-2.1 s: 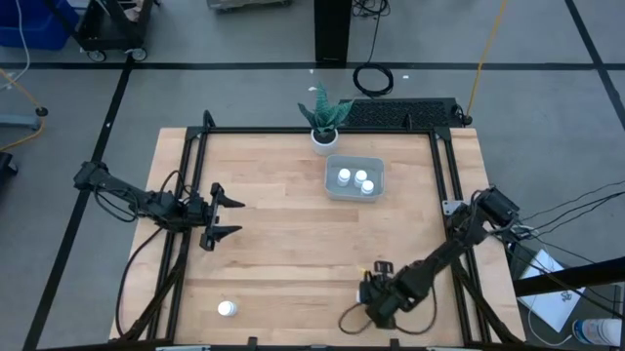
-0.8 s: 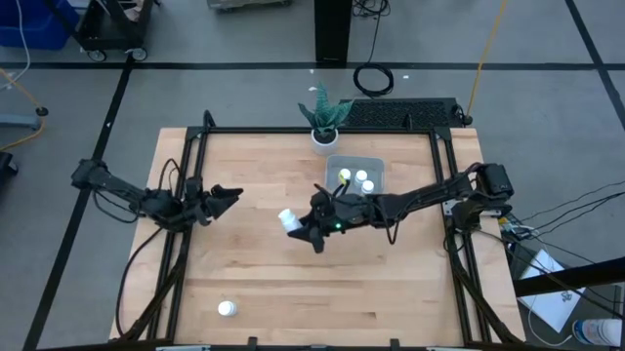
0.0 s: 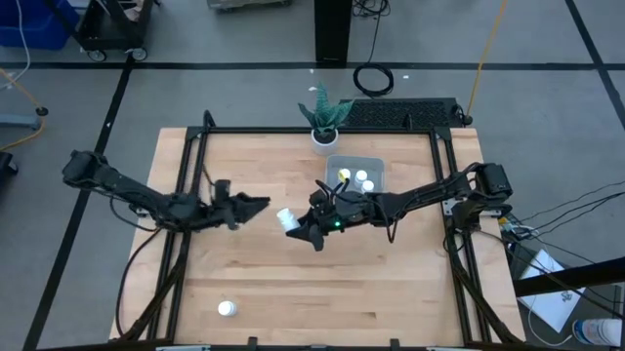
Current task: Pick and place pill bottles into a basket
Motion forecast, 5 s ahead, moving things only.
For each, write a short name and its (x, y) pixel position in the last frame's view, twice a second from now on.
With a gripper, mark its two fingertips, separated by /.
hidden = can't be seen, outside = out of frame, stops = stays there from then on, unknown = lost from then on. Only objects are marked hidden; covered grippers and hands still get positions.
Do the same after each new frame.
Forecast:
white pill bottle: (288, 220) (289, 221) (289, 222) (289, 222) (289, 223) (290, 225) (288, 214) (290, 194) (290, 184) (294, 174) (317, 169)
robot's left gripper: (270, 198)/(269, 202) (289, 214)/(289, 217) (291, 221)/(291, 225) (291, 218)/(291, 221) (291, 219)/(291, 222) (291, 219)/(291, 221) (289, 208)/(287, 210) (290, 187)/(289, 189) (290, 176)/(290, 178) (290, 169)/(291, 170) (317, 159)/(320, 162)
robot's right gripper: (287, 231)/(289, 224) (288, 233)/(289, 226) (287, 232)/(289, 226) (287, 232)/(289, 226) (288, 234)/(290, 228) (289, 238)/(291, 231) (304, 282)/(304, 271) (333, 272)/(331, 256) (380, 237)/(376, 220) (394, 227)/(390, 210) (395, 222)/(393, 203)

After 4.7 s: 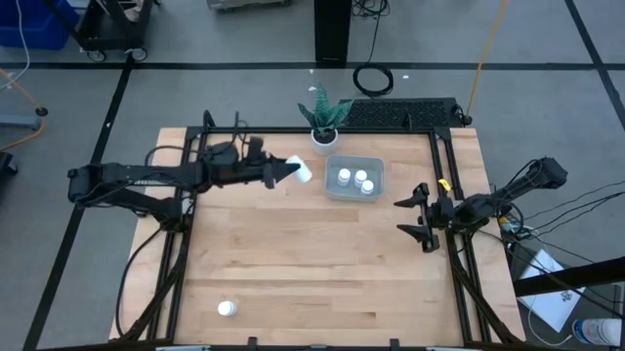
white pill bottle: (299, 169) (333, 170) (341, 175) (346, 181) (348, 184) (348, 184) (348, 183) (349, 184) (350, 185) stops
robot's left gripper: (298, 161)/(300, 164) (333, 161)/(337, 165) (347, 167)/(353, 173) (345, 174)/(351, 181) (347, 176)/(354, 183) (346, 175)/(353, 183) (346, 178)/(353, 186) (346, 178)/(354, 186) (346, 177)/(354, 186) (347, 179)/(355, 187) (344, 176)/(350, 181)

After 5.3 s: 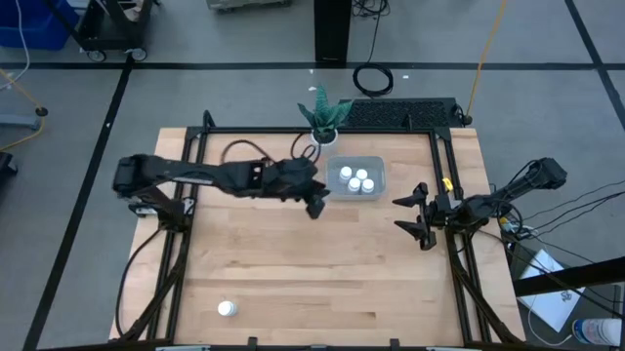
white pill bottle: (228, 308) (228, 308) (228, 308) hidden hidden hidden (230, 308) (232, 307) (234, 306) (242, 302) (263, 264)
robot's left gripper: (327, 185)/(331, 190) (302, 205)/(306, 210) (278, 235)/(281, 242) (248, 276)/(251, 282) (217, 291)/(230, 305) (216, 303)/(235, 321) (221, 301)/(238, 320) (221, 305)/(232, 320) (222, 307)/(230, 318) (235, 298)/(241, 308) (257, 267)/(262, 278)

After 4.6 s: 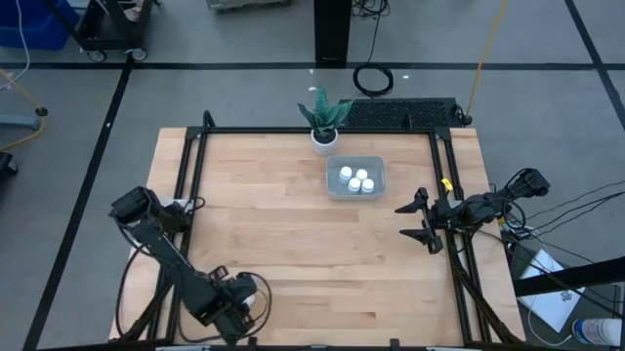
white pill bottle: (246, 299) (266, 259) (291, 217) (320, 182) (340, 166) hidden hidden hidden hidden hidden hidden
robot's left gripper: (238, 294)/(244, 305) (260, 261)/(265, 272) (285, 213)/(289, 222) (315, 173)/(319, 179) (332, 157)/(338, 162) (329, 167)/(334, 175) (328, 172)/(333, 180) (334, 178)/(338, 186) stops

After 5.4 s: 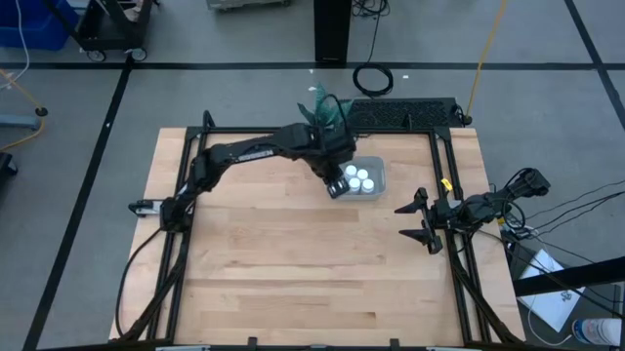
robot's left gripper: (337, 177)/(337, 178) (358, 211)/(358, 211) (349, 237)/(349, 237) (290, 198)/(291, 200) (262, 196)/(263, 200) (248, 216)/(248, 220) stops

